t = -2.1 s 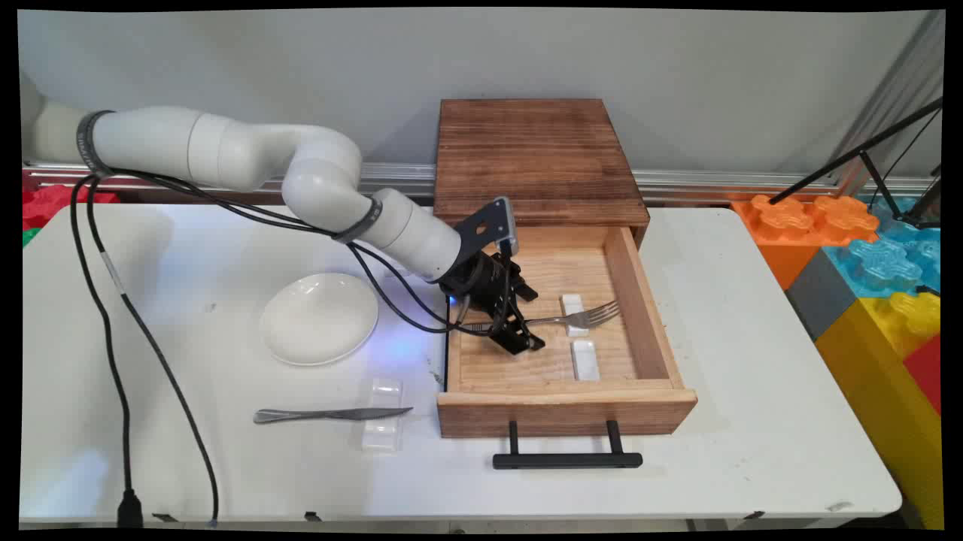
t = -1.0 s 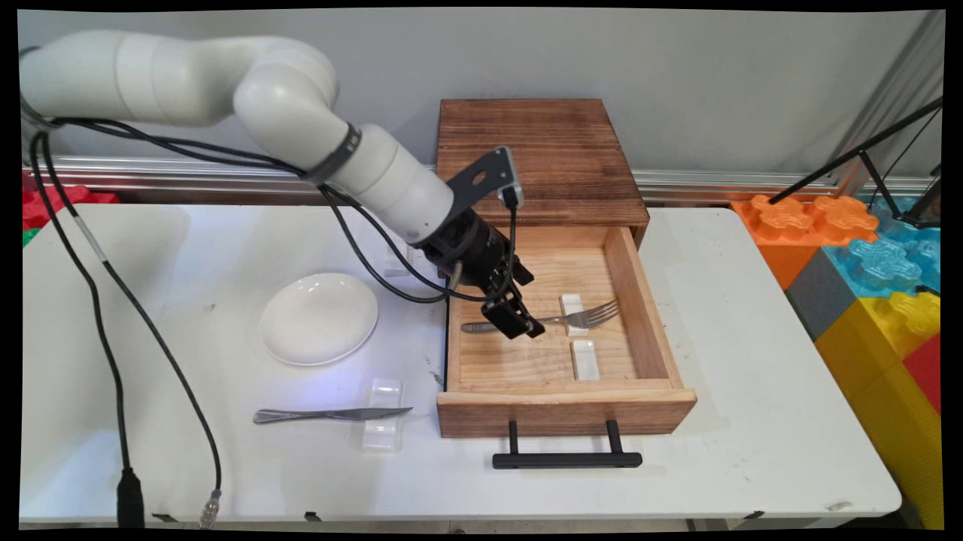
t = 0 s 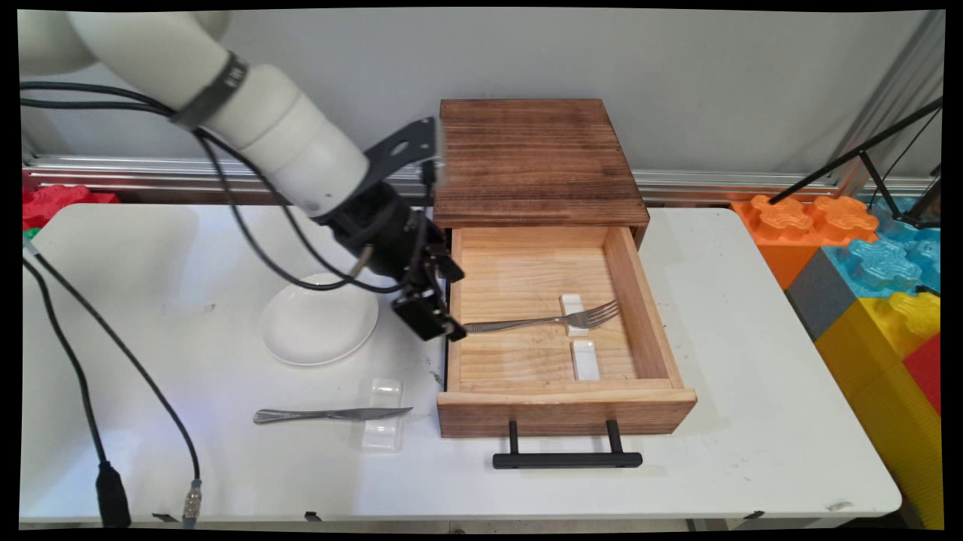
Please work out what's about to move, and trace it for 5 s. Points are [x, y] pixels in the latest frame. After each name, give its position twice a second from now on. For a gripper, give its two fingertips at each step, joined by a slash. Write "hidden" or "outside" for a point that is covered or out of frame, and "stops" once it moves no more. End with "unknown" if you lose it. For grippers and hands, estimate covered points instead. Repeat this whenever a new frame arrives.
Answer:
silver table knife: [333, 413] [333, 413] [333, 413] [333, 413] [333, 413] [333, 413] [333, 413] [333, 413] [336, 412] [333, 412] [330, 391]
black robot gripper: [462, 335]/[459, 277] [399, 356]/[404, 295] [350, 384]/[362, 320] [329, 409]/[343, 346] [322, 423]/[336, 360] [318, 432]/[332, 371] [318, 438]/[331, 376] [318, 437]/[331, 384] [328, 419]/[331, 407] [325, 419]/[328, 407] [320, 398]/[323, 387]

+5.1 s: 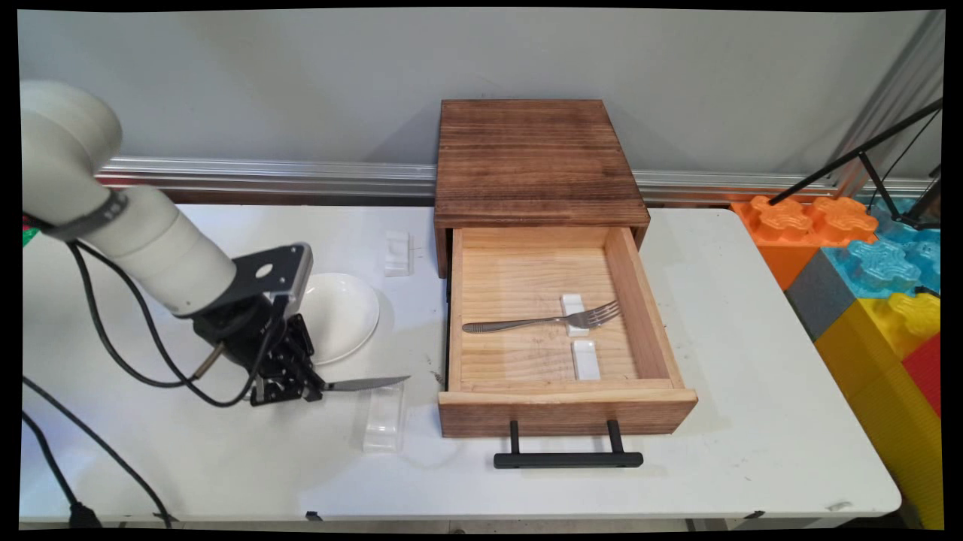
silver table knife: [330, 388] [329, 352] [357, 323] [409, 313] [473, 312] [524, 313] [552, 320] [563, 333] [563, 344] [555, 354] [549, 362]
black robot gripper: [319, 395]/[322, 385] [319, 362]/[323, 349] [348, 334]/[350, 320] [402, 325]/[402, 312] [466, 325]/[466, 312] [516, 327]/[515, 313] [545, 334]/[544, 320] [559, 345]/[557, 331] [557, 356]/[555, 342] [547, 364]/[546, 352] [543, 373]/[542, 361]

